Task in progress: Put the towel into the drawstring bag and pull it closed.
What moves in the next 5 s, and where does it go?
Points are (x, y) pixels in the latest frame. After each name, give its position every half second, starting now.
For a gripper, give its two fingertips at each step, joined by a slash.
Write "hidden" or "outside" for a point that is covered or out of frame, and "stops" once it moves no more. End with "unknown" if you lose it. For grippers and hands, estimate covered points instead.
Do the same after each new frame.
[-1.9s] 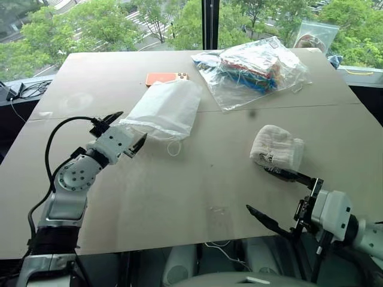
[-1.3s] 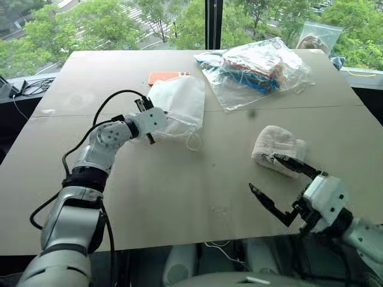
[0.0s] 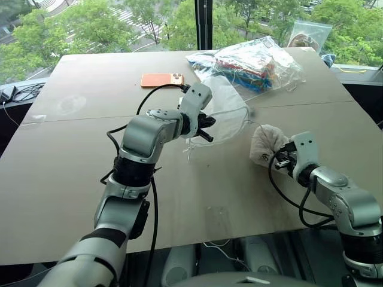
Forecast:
white drawstring bag: (217, 111) (231, 107) (221, 98) (204, 117) (193, 127) (177, 132) (170, 130) (177, 130) (178, 139) (178, 147) (182, 137)
folded beige towel: (272, 148) (254, 144) (245, 132) (235, 119) (226, 130) (229, 135) (235, 122) (235, 113) (224, 117) (231, 147) (242, 135)
left gripper: (214, 119)/(215, 121) (227, 118)/(228, 120) (231, 122)/(231, 124) (234, 129)/(234, 131) (230, 126)/(230, 128) (210, 121)/(210, 122) (199, 126)/(199, 127) (210, 127)/(210, 128) (217, 114)/(217, 115) (214, 111)/(214, 113) (218, 111)/(218, 113)
right gripper: (273, 153)/(277, 148) (256, 146)/(259, 143) (249, 137)/(253, 133) (242, 123)/(246, 118) (233, 131)/(236, 128) (232, 136)/(234, 133) (238, 124)/(240, 122) (238, 115)/(240, 113) (226, 119)/(227, 117) (231, 152)/(234, 149) (247, 142)/(249, 139)

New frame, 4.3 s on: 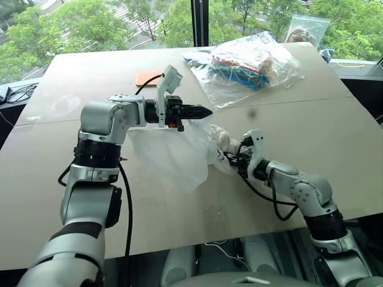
white drawstring bag: (177, 149) (179, 143) (189, 119) (180, 111) (196, 113) (200, 109) (198, 98) (187, 97) (194, 94) (206, 90) (212, 87)
folded beige towel: (225, 152) (239, 139) (244, 129) (240, 132) (231, 145) (226, 141) (221, 142) (222, 153) (228, 144) (234, 128) (236, 115)
left gripper: (212, 112)/(212, 113) (217, 110)/(217, 112) (217, 113)/(217, 115) (204, 118)/(203, 120) (209, 125)/(208, 127) (215, 126)/(214, 128) (204, 111)/(203, 113) (183, 101)/(183, 103) (194, 105)/(193, 106) (213, 111)/(212, 113) (230, 117)/(230, 119)
right gripper: (224, 155)/(226, 152) (243, 146)/(245, 144) (249, 132)/(251, 130) (242, 135)/(244, 133) (236, 147)/(238, 145) (230, 140)/(232, 138) (225, 144)/(227, 142) (228, 155)/(230, 153) (233, 145)/(236, 143) (239, 130)/(243, 127) (241, 120)/(247, 115)

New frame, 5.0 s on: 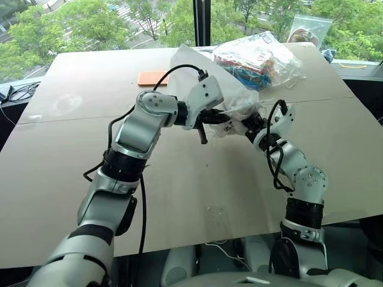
white drawstring bag: (212, 87) (212, 91) (197, 119) (188, 131) (204, 120) (214, 115) (215, 112) (212, 108) (205, 113) (192, 137) (186, 149)
folded beige towel: (236, 115) (235, 109) (219, 126) (212, 137) (227, 141) (229, 146) (228, 139) (231, 127) (227, 121) (219, 135) (220, 146)
left gripper: (230, 117)/(230, 119) (231, 112)/(231, 114) (234, 116)/(234, 118) (228, 122)/(228, 123) (210, 122)/(210, 123) (210, 121)/(210, 123) (213, 124)/(213, 126) (216, 128)/(216, 129) (228, 130)/(228, 131) (230, 130)/(230, 132) (222, 129)/(222, 130)
right gripper: (241, 120)/(247, 115) (241, 112)/(247, 108) (220, 128)/(225, 125) (213, 136)/(215, 134) (232, 141)/(234, 138) (232, 145)/(234, 143) (232, 136)/(234, 133) (236, 126)/(240, 122) (234, 121)/(238, 118) (225, 134)/(228, 130) (227, 146)/(230, 143)

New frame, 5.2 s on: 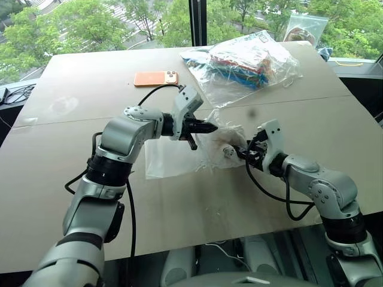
white drawstring bag: (187, 148) (184, 129) (181, 121) (179, 124) (181, 127) (186, 128) (205, 130) (202, 115) (210, 106) (211, 107) (212, 109)
folded beige towel: (224, 146) (207, 142) (200, 130) (190, 134) (185, 136) (187, 136) (211, 136) (217, 122) (221, 115) (221, 116) (219, 120)
left gripper: (218, 127)/(218, 129) (224, 127)/(224, 128) (220, 131)/(220, 132) (224, 128)/(224, 130) (233, 124)/(233, 126) (238, 121)/(238, 123) (239, 121)/(239, 123) (211, 106)/(211, 108) (217, 95)/(217, 96) (216, 95)/(216, 96) (215, 99)/(215, 100)
right gripper: (232, 148)/(235, 145) (215, 141)/(217, 138) (208, 134)/(210, 131) (197, 140)/(199, 138) (192, 142)/(194, 140) (193, 142)/(196, 138) (217, 140)/(222, 133) (227, 124)/(241, 117) (244, 127)/(259, 119) (254, 126)/(266, 118) (251, 121)/(254, 118)

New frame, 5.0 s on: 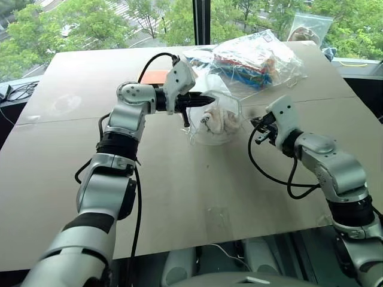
white drawstring bag: (212, 109) (207, 108) (207, 110) (206, 110) (206, 110) (206, 110) (206, 106) (205, 60) (212, 31) (332, 102) (261, 93)
folded beige towel: (219, 120) (219, 119) (220, 123) (219, 123) (219, 123) (217, 121) (212, 112) (205, 62) (217, 48) (320, 109) (259, 105)
left gripper: (215, 99)/(215, 100) (182, 100)/(189, 111) (191, 143)/(203, 150) (193, 148)/(201, 150) (190, 149)/(200, 151) (197, 145)/(203, 146) (180, 130)/(181, 132) (107, 2)/(110, 4) (102, 9)/(107, 11) (99, 45)/(102, 46) (162, 70)/(164, 71)
right gripper: (251, 121)/(254, 118) (247, 106)/(250, 104) (245, 108)/(248, 105) (246, 107)/(249, 105) (246, 107)/(249, 105) (248, 106)/(251, 103) (259, 99)/(262, 97) (318, 10)/(321, 7) outside outside outside

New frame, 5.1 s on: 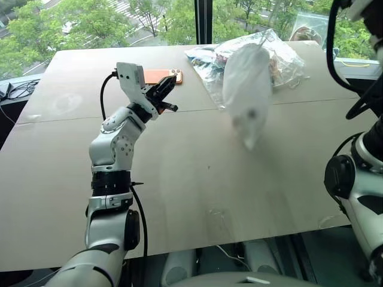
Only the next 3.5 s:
white drawstring bag: (247, 91) (230, 101) (221, 103) (224, 95) (232, 81) (237, 74) (224, 110) (211, 158)
folded beige towel: (247, 105) (232, 111) (224, 111) (229, 104) (238, 95) (236, 95) (224, 122) (210, 163)
left gripper: (174, 75)/(177, 77) (184, 82)/(187, 87) (193, 87)/(198, 97) (179, 72)/(183, 78) (150, 46)/(154, 47) (128, 46)/(132, 47) (136, 110)/(139, 112) (157, 159)/(166, 166)
right gripper: outside outside (266, 16)/(271, 10) (296, 9)/(301, 6) (335, 1)/(339, 0) outside (317, 116)/(320, 113) (284, 170)/(294, 161)

